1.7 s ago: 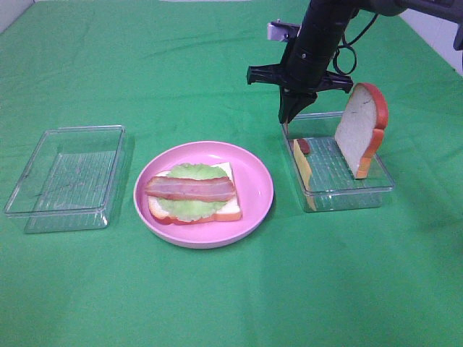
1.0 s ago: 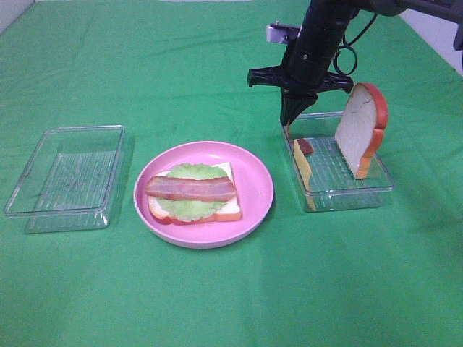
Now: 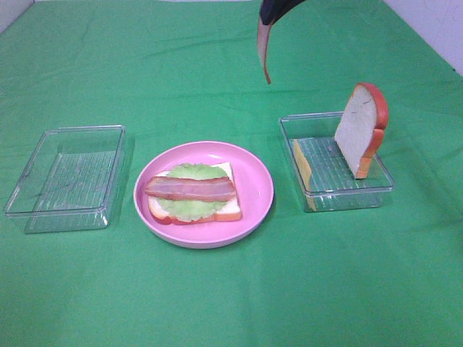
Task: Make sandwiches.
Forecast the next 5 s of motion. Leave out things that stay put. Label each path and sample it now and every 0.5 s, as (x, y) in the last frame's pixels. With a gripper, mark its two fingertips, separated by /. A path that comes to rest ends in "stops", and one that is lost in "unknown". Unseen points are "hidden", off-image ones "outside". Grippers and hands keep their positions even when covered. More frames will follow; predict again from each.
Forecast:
bacon strip: (264, 47) (198, 91) (133, 135) (127, 164) (146, 172) (165, 177) (180, 182) (184, 186) (188, 185) stops
black robot gripper: (264, 25)/(269, 25) (199, 71)/(204, 73) (133, 118)/(139, 122) (126, 149)/(131, 153) (153, 160)/(158, 165) (182, 165)/(187, 169) (200, 164)/(207, 165) (194, 166)/(222, 159) (196, 158)/(259, 144) (239, 142)/(307, 135) (253, 151)/(311, 146)

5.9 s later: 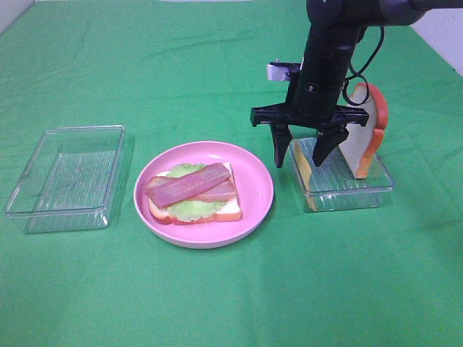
yellow cheese slice: (304, 173) (304, 173) (304, 173) (306, 173) (299, 161) (255, 124) (222, 144) (190, 164) (167, 180) (174, 187) (180, 192)
black robot gripper: (279, 168)/(317, 166) (280, 168)/(315, 166) (285, 168)/(312, 167) (297, 169)/(305, 163) (292, 157)/(300, 152) (253, 113)/(259, 110) (221, 134)/(228, 131) (190, 154)/(196, 152) (170, 163)/(184, 162) (184, 142)/(224, 143) (200, 114)/(262, 116)

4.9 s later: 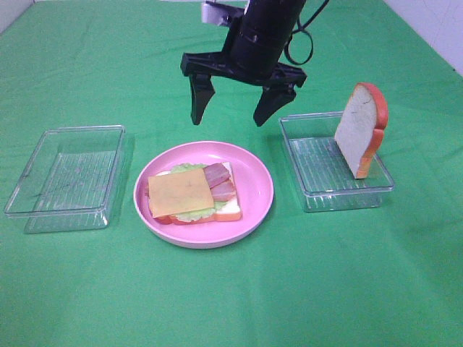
white bread slice: (361, 130) (361, 130) (361, 130) (361, 130) (361, 130) (361, 130) (362, 124) (363, 113) (365, 103) (323, 108) (254, 124)
black robot gripper: (196, 124)/(258, 126) (229, 54)/(292, 57) (306, 43)/(367, 43) (327, 68)/(389, 69) (335, 98)/(397, 99) (332, 118)/(392, 118) (336, 117)/(388, 116) (348, 107)/(387, 103) (361, 96)/(387, 89) (326, 100)/(347, 96) (260, 115)/(280, 115)

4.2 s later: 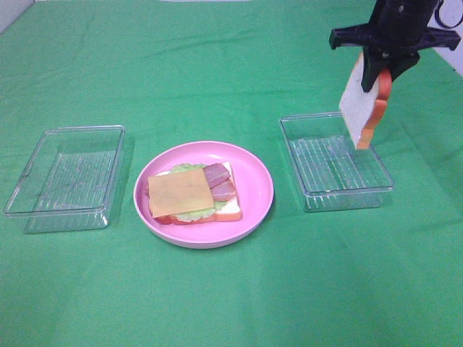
white bread slice: (365, 98) (296, 114) (226, 130) (171, 146) (174, 158) (177, 170) (182, 176) (192, 185) stops
black robot gripper: (365, 92)/(387, 84) (299, 106)/(320, 103) (234, 121)/(253, 123) (181, 135)/(199, 141) (184, 148)/(202, 154) (186, 160)/(204, 167) (192, 164)/(219, 173) (222, 153)/(272, 166) (314, 115)/(375, 120) (429, 109)/(462, 114) (459, 121)/(462, 127)

